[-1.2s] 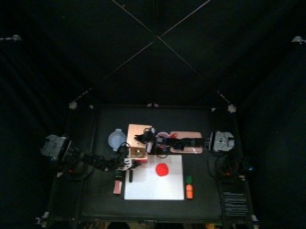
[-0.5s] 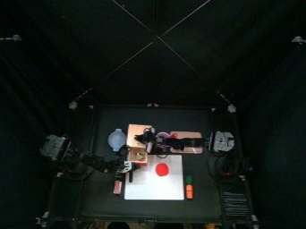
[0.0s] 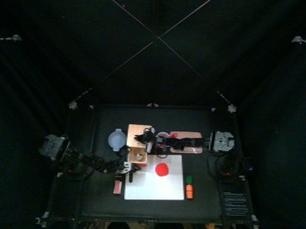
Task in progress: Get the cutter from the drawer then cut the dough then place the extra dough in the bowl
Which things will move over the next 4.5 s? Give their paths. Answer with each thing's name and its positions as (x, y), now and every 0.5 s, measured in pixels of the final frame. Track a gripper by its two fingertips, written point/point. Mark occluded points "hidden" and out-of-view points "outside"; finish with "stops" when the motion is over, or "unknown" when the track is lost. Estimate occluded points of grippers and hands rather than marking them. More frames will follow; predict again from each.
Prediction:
left gripper: (141, 169)/(140, 167) (137, 173)/(136, 171) (127, 163)/(128, 158) (128, 154)/(128, 149) (128, 152)/(128, 148) (127, 155)/(127, 150) (126, 159)/(126, 153) (125, 158)/(126, 153) (124, 157)/(125, 152) (124, 151)/(124, 145)
right gripper: (134, 139)/(135, 137) (134, 139)/(135, 137) (134, 139)/(135, 137) (136, 151)/(137, 148) (136, 158)/(136, 150) (136, 160)/(137, 151) (137, 160)/(137, 153) (137, 158)/(138, 153) (138, 156)/(138, 152) (149, 157)/(149, 153)

